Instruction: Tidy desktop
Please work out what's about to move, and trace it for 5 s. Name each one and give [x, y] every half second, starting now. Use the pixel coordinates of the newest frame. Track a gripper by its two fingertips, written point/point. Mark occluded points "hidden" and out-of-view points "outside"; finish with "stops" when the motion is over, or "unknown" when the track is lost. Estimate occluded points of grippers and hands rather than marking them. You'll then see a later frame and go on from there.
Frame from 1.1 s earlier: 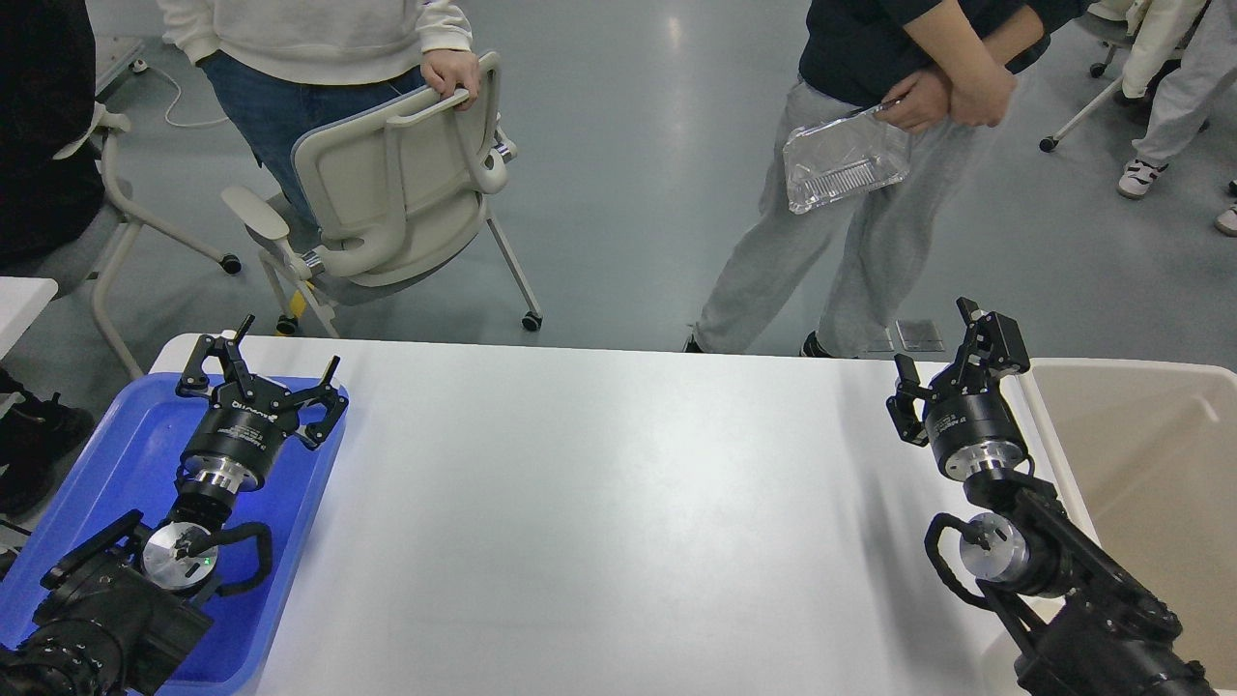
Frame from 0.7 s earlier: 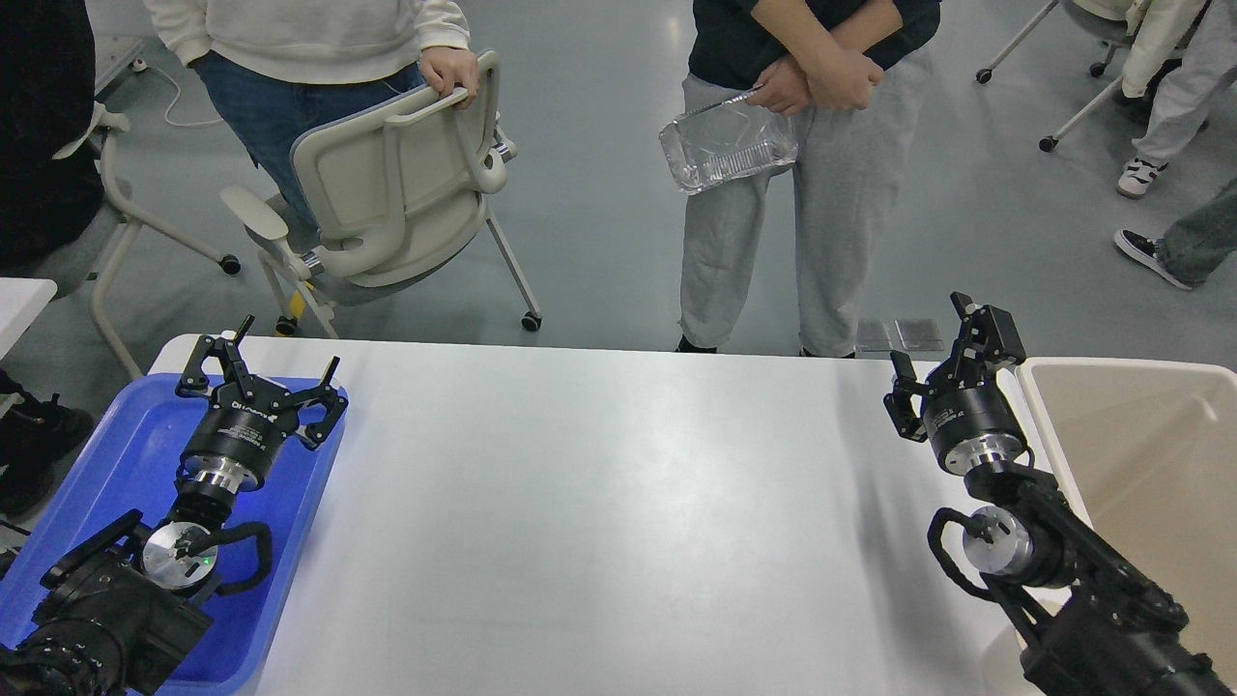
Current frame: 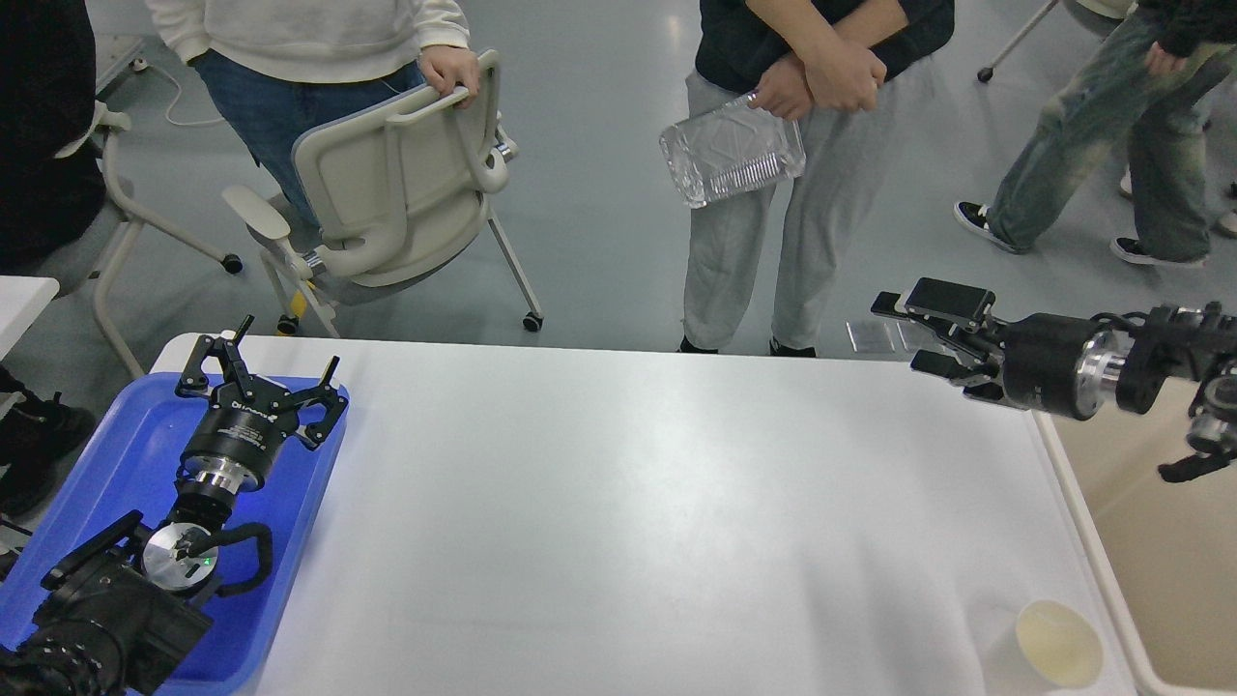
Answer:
white paper cup: [1040, 646] [1040, 646] [1040, 646] [1030, 646] [1023, 634] [1029, 554] [1038, 408] [1083, 332] [1158, 357] [1218, 454] [1220, 504]
robot's right gripper: [869, 313]/[909, 358] [958, 499]/[1027, 483] [1021, 619]/[1090, 587] [1010, 630]/[1018, 626] [1022, 621]/[1022, 621] [1029, 571]/[1029, 571] [1030, 351]/[1030, 351] [1094, 323]/[1094, 323] [1224, 356]/[1224, 356] outside outside

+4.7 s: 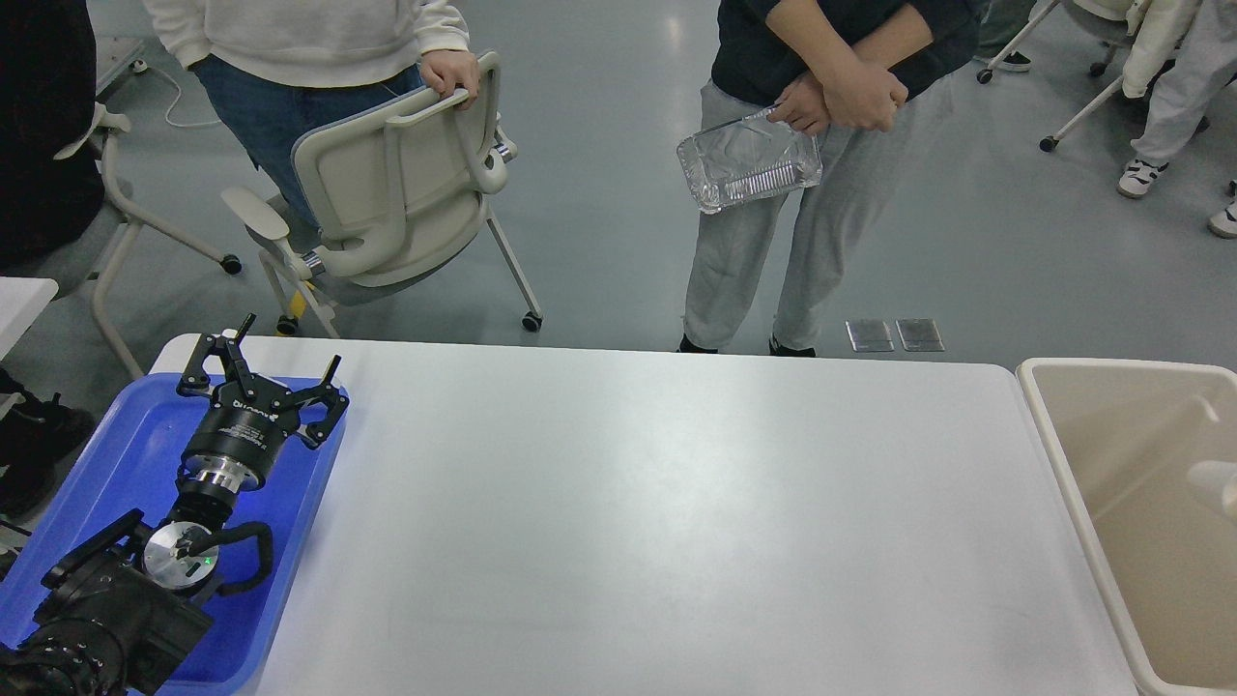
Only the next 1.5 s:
white paper cup: [1233, 491] [1208, 516] hidden hidden
robot's right gripper: outside outside outside [1062, 331]/[1024, 391]

